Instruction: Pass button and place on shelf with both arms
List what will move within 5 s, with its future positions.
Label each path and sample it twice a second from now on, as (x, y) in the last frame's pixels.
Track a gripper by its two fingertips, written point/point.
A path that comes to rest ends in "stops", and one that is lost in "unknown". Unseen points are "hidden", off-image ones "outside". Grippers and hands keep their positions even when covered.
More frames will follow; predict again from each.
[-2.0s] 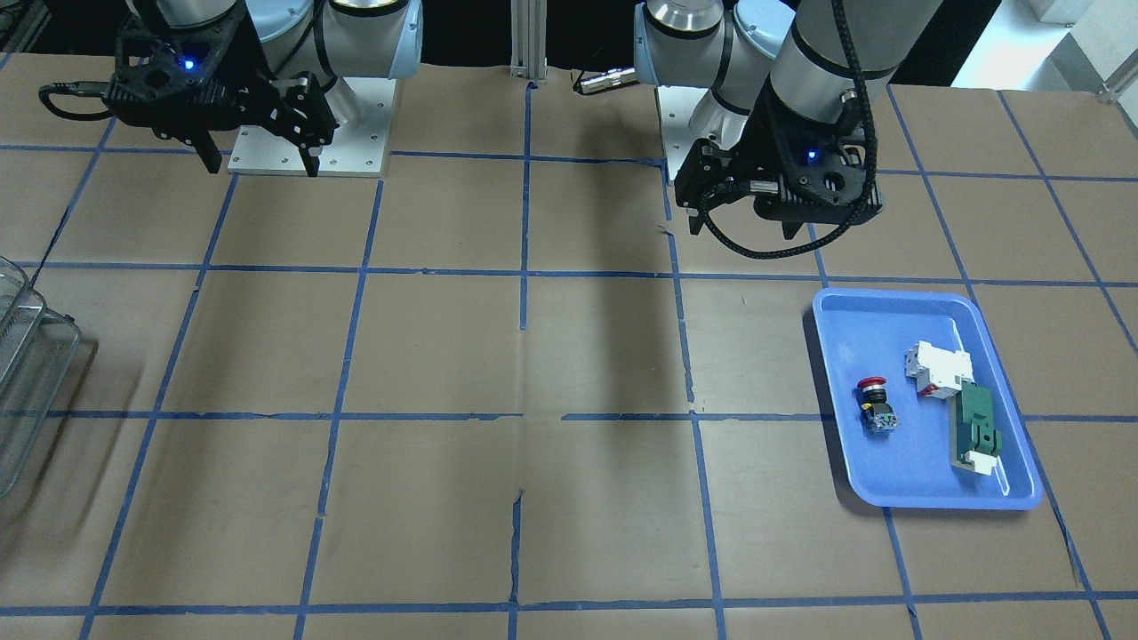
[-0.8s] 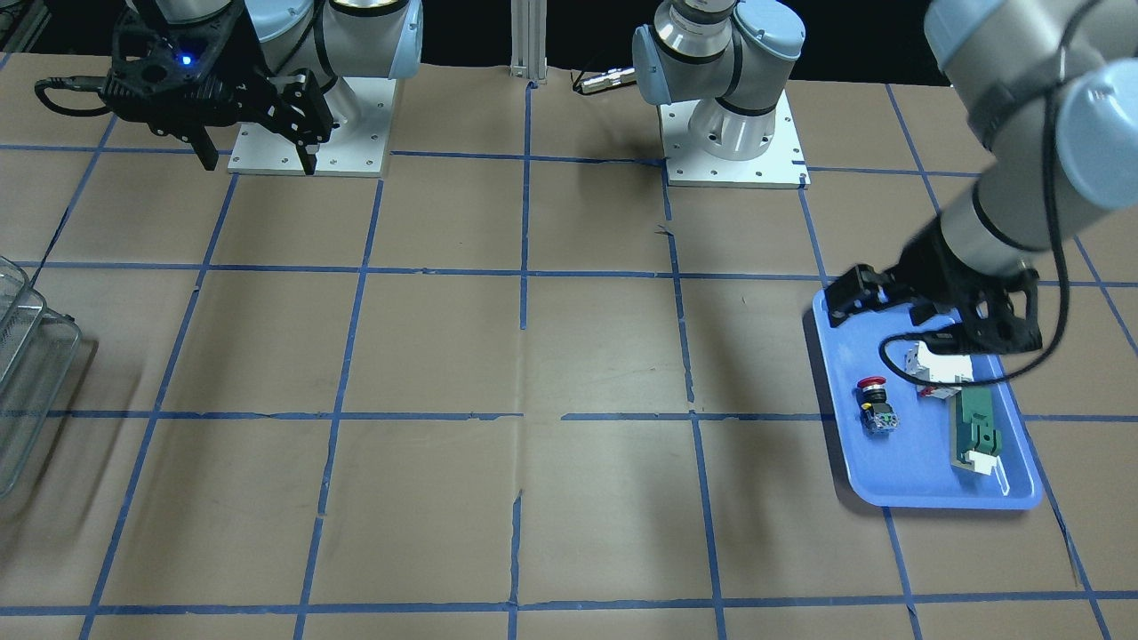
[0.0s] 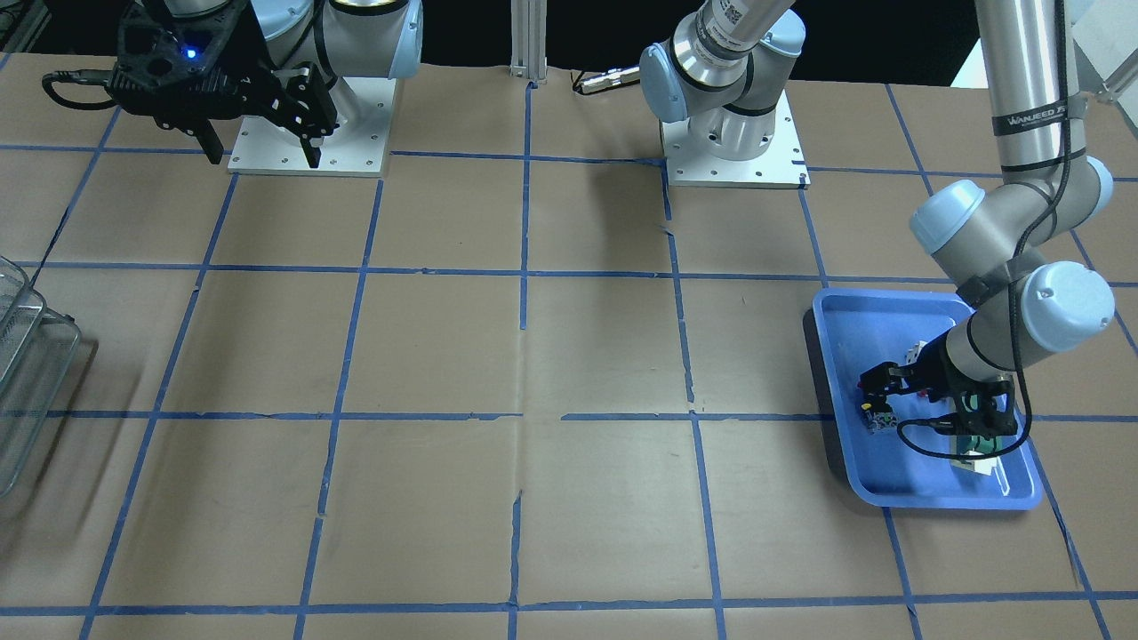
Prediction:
red-capped push button: (875, 404) (875, 404) (875, 404) (875, 404) (839, 402) (781, 398) (724, 395) (599, 361) (475, 323) (446, 309) (417, 294)
robot's left gripper: (924, 396)/(865, 396) (907, 386)/(850, 386) (896, 388)/(843, 387) (883, 390)/(856, 389) (899, 400)/(872, 393) (876, 413)/(855, 388) (770, 424)/(768, 393) (605, 391)/(605, 359) (496, 352)/(496, 320) (447, 328)/(448, 297) (430, 324)/(431, 294)
robot's right gripper: (312, 164)/(223, 159) (312, 164)/(222, 159) (311, 166)/(222, 160) (309, 167)/(220, 161) (310, 169)/(222, 162) (305, 177)/(218, 170) (286, 199)/(204, 187) (331, 229)/(271, 208) (348, 267)/(311, 230) (331, 286)/(321, 238) (343, 309)/(347, 252)

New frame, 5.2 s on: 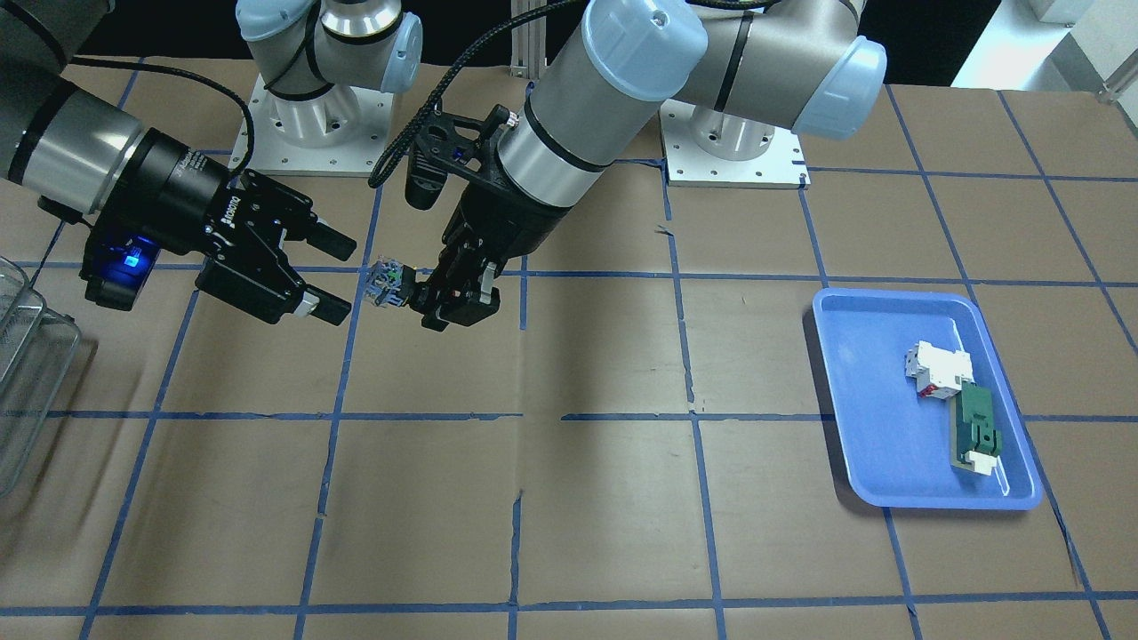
red-capped push button: (405, 288) (405, 286) (405, 284) (405, 283) (406, 284) (407, 287) (408, 289) (409, 292) (362, 294) (248, 292) (134, 290)
robot's left gripper: (430, 324)/(431, 293) (430, 322)/(430, 291) (430, 320)/(431, 289) (430, 317)/(430, 286) (430, 318)/(431, 287) (431, 319)/(431, 288) (431, 320)/(431, 289) (436, 328)/(436, 282) (459, 343)/(455, 273) (575, 363)/(551, 291) (680, 330)/(637, 260)
robot's right gripper: (346, 315)/(352, 255) (353, 334)/(362, 268) (363, 338)/(371, 269) (388, 334)/(391, 266) (391, 330)/(394, 266) (401, 316)/(402, 280) (401, 313)/(402, 283) (399, 313)/(400, 283) (388, 319)/(388, 290) (323, 322)/(316, 299) (182, 309)/(159, 294)

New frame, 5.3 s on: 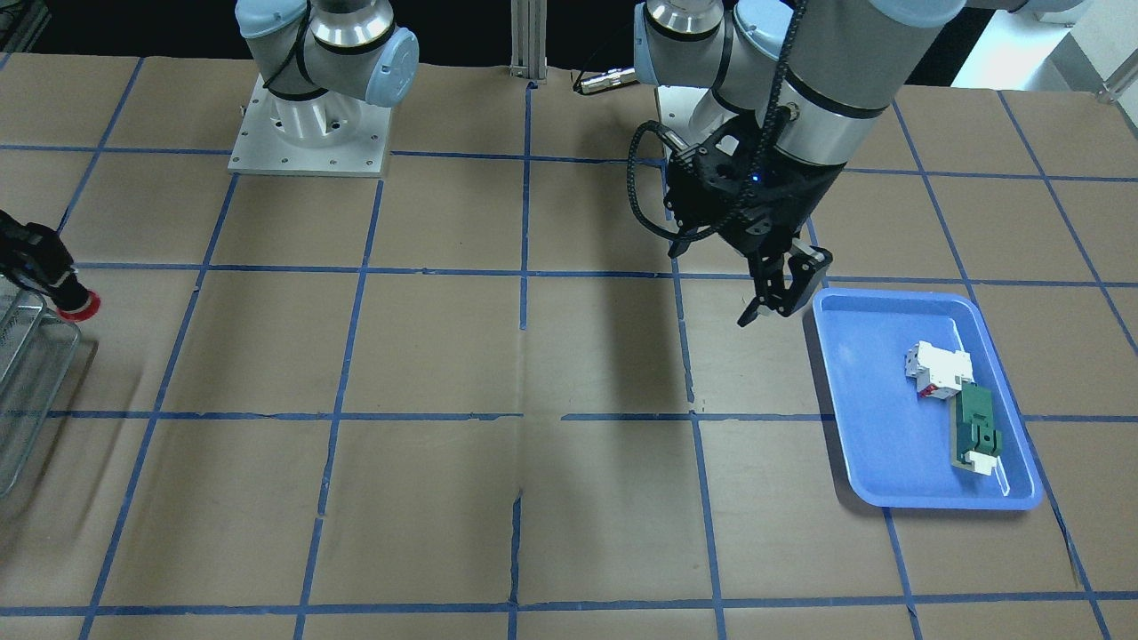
robot's left gripper: (742, 320)/(678, 259) (808, 322)/(721, 279) (836, 300)/(742, 280) (843, 291)/(749, 281) (844, 278)/(753, 279) stops
robot's right gripper: (64, 291)/(30, 280) outside outside outside outside outside outside (102, 200)/(7, 191) (287, 185)/(195, 174) (319, 161)/(233, 151) (331, 155)/(246, 148)

